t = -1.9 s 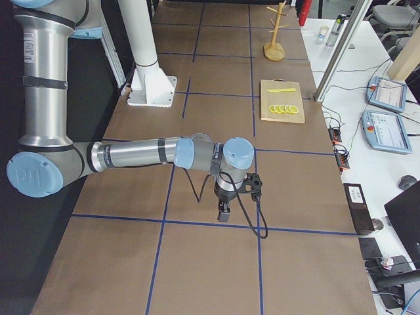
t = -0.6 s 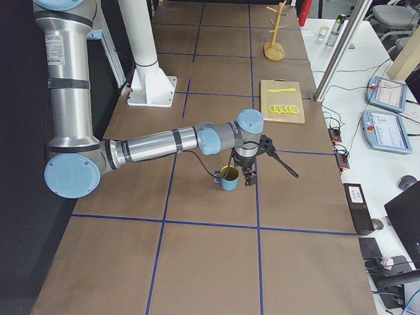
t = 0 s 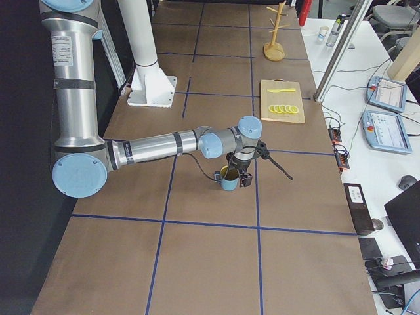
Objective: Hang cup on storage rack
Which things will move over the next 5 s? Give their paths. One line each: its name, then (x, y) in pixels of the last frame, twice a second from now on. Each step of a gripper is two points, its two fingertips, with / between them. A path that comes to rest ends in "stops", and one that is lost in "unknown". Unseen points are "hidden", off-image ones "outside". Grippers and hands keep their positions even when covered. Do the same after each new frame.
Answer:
blue mug with yellow inside: (228, 178) (228, 178) (228, 178) (228, 177) (229, 170) (233, 142) (237, 113) (231, 98) (225, 87) stops
robot's right gripper: (231, 170)/(241, 186) (228, 172)/(238, 188) (228, 174)/(238, 189) (230, 176)/(237, 187) (235, 178)/(235, 179) (243, 155)/(243, 156) (238, 118)/(238, 118) (227, 96)/(226, 96) (223, 89)/(223, 90) stops

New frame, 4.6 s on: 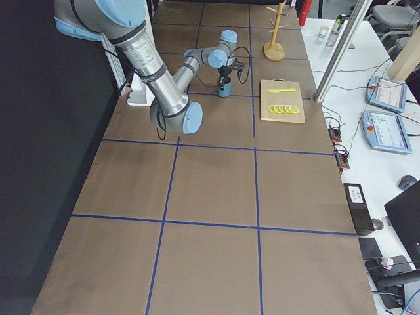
robot's left gripper: outside outside outside outside outside outside/(237, 1) (249, 20)/(240, 23) (242, 45)/(231, 47) (233, 65)/(220, 66) (223, 78)/(210, 80) (222, 83)/(209, 86)
robot's right gripper: (222, 90)/(222, 90) (222, 87)/(220, 93) (231, 75)/(228, 86) (248, 88)/(247, 100) (257, 132)/(261, 147) (241, 175)/(248, 195) (229, 187)/(235, 207) (229, 184)/(234, 204) stops

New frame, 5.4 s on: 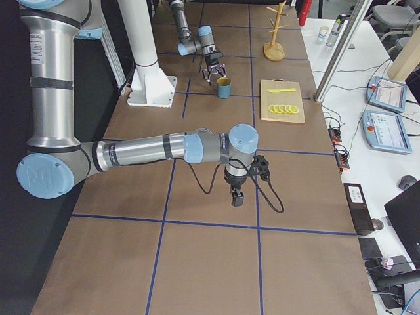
blue mug with yellow inside: (224, 88) (224, 87) (224, 86) (224, 85) (238, 72) (253, 57) (267, 43) (275, 34) (282, 26) (290, 17) (289, 16)
robot's left gripper: (222, 84)/(210, 87) (222, 86)/(212, 88) (220, 87)/(215, 89) (220, 85)/(217, 86) (224, 78)/(222, 78) (238, 67)/(237, 66) (258, 46)/(260, 44) (273, 29)/(276, 26) (284, 17)/(286, 14) stops

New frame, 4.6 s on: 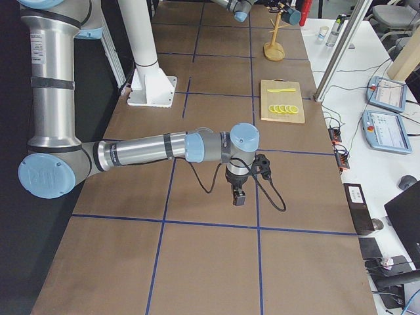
blue mug with yellow inside: (291, 16) (289, 16) (288, 16) (287, 16) (284, 17) (282, 18) stops
robot's left gripper: (285, 15)/(287, 12) (283, 15)/(285, 12) (281, 17)/(283, 14) (281, 17)/(283, 14) (279, 17)/(281, 14) (276, 18)/(278, 15) (273, 18)/(275, 15) (271, 21)/(276, 14) (266, 21)/(276, 9) (260, 16)/(271, 5) (254, 13)/(262, 4)

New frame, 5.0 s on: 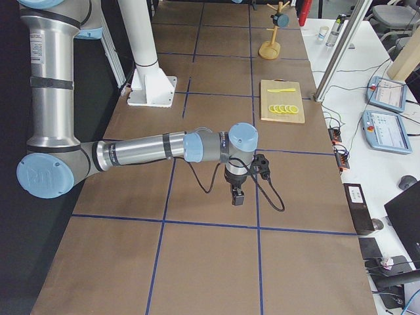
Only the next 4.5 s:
robot's left gripper: (254, 13)/(262, 4) (255, 13)/(257, 9) (255, 14)/(253, 16) (254, 0)/(249, 9) outside outside outside/(224, 1) stops

